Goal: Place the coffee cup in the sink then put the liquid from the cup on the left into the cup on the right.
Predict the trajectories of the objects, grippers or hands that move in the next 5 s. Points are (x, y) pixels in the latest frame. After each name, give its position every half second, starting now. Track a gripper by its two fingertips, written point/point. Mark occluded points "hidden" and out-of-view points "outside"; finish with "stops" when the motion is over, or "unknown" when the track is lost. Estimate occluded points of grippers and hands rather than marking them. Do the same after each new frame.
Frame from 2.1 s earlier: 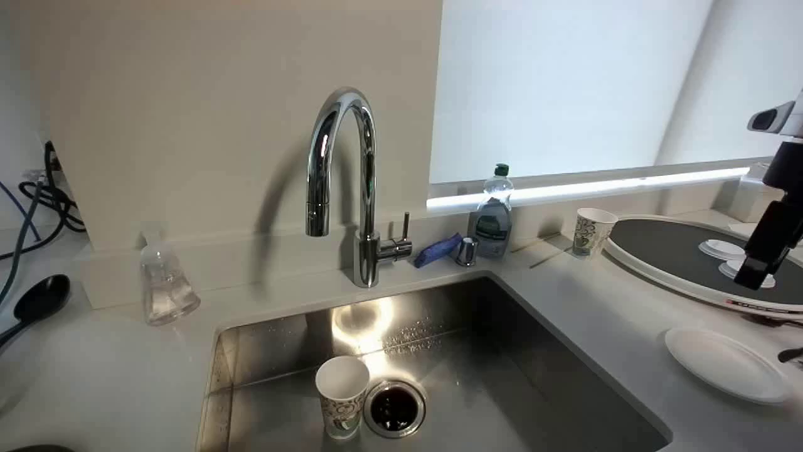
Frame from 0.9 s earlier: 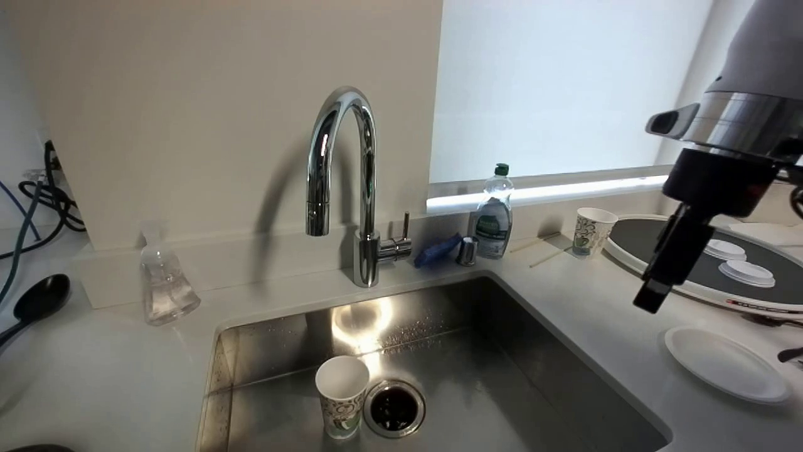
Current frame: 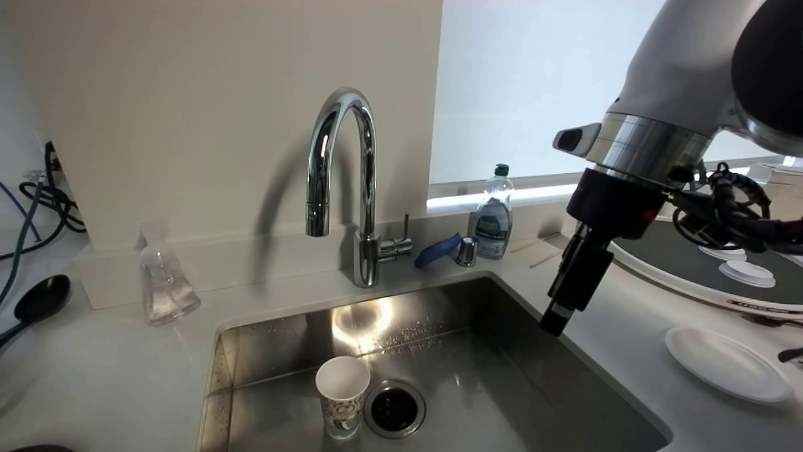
patterned paper cup: hidden hidden (591, 232) (591, 232) (591, 232) (591, 232) (591, 232) (590, 233) (590, 234) (584, 232) (572, 229)
gripper: (555, 299)/(549, 330) (559, 293)/(548, 321) (591, 238)/(564, 254) (622, 219)/(586, 228) (602, 207)/(567, 216) (588, 211)/(555, 219) (589, 207)/(557, 215) (578, 213)/(565, 216) (582, 214)/(569, 217) (578, 217)/(577, 217) (562, 210)/(561, 211)

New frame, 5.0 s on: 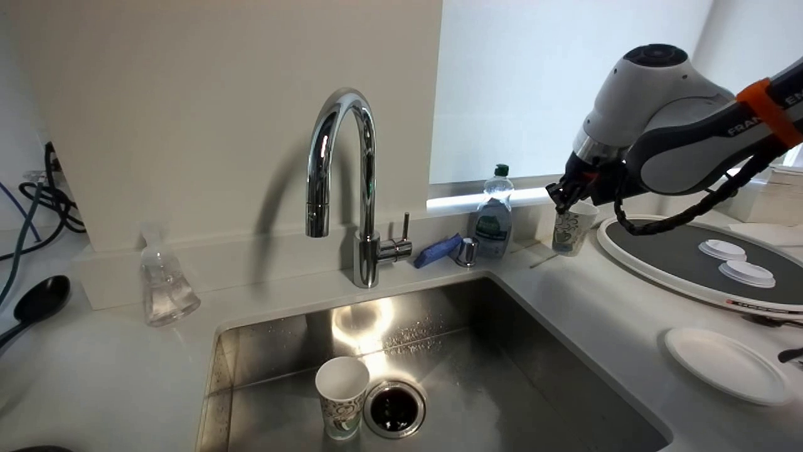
patterned paper cup: (572, 229) (544, 243) (531, 279) (519, 292) (507, 305) (495, 313) (481, 312) (463, 330) (451, 345) (446, 352) (443, 360)
gripper: (562, 210)/(561, 211) (531, 222)/(530, 222) (517, 257)/(516, 258) (499, 287)/(498, 287) (489, 294)/(488, 294) (487, 292)/(486, 293) (470, 290)/(469, 291) (449, 315)/(448, 316) (434, 338)/(433, 339) (434, 338)/(433, 339) (430, 349)/(429, 350)

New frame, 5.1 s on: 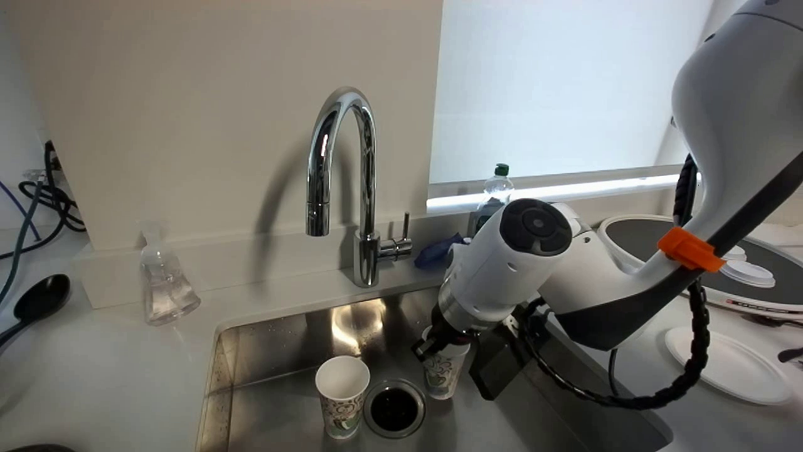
gripper: (429, 349)/(428, 350) (422, 350)/(421, 351) (428, 343)/(408, 356) (433, 323)/(397, 346) (423, 310)/(386, 333) (406, 330)/(367, 360) (394, 340)/(356, 370) (385, 346)/(346, 374) (371, 358)/(348, 374) (366, 363)/(351, 373) (358, 364)/(356, 365)

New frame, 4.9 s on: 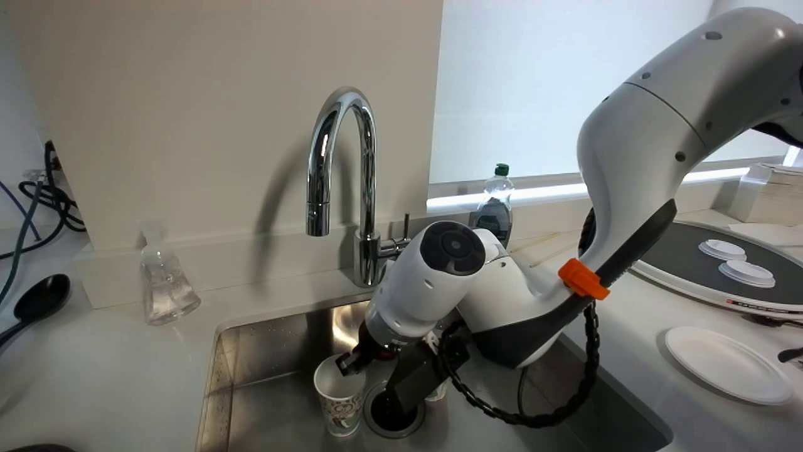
patterned paper cup: (340, 394) (340, 390) (345, 358) (370, 320) (401, 277) (434, 275) (456, 275) (468, 282) (473, 295) (475, 297) (479, 304)
gripper: (358, 365)/(356, 366) (357, 361)/(355, 363) (358, 330)/(357, 331) (385, 297)/(383, 298) (416, 255)/(415, 256) (445, 251)/(444, 252) (464, 250)/(463, 251) (474, 257)/(473, 258) (477, 270)/(476, 272) (478, 271)/(477, 272) (480, 276)/(479, 278)

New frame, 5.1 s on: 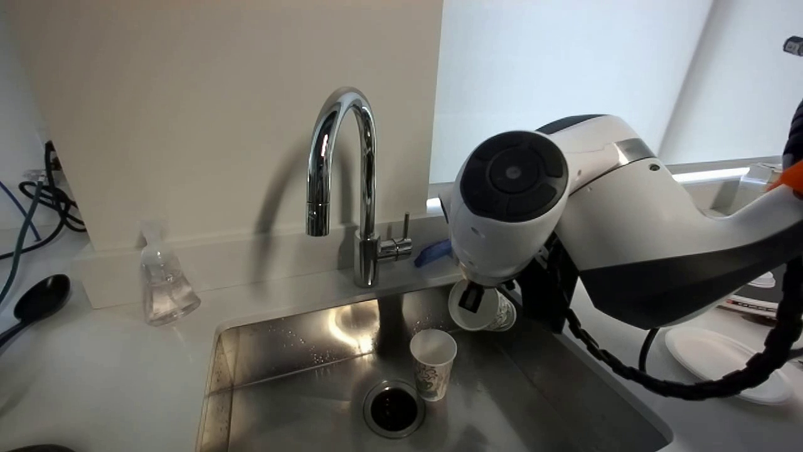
patterned paper cup: (481, 306) (472, 312) (467, 313) (463, 310) (459, 306) (456, 301) (454, 297) (451, 297) stops
gripper: (478, 278)/(477, 280) (468, 283)/(468, 285) (463, 285)/(462, 287) (459, 280)/(459, 282) (455, 276)/(454, 278) (454, 271)/(453, 273) (451, 267)/(450, 269) (446, 266)/(446, 268) (440, 269)/(440, 271) stops

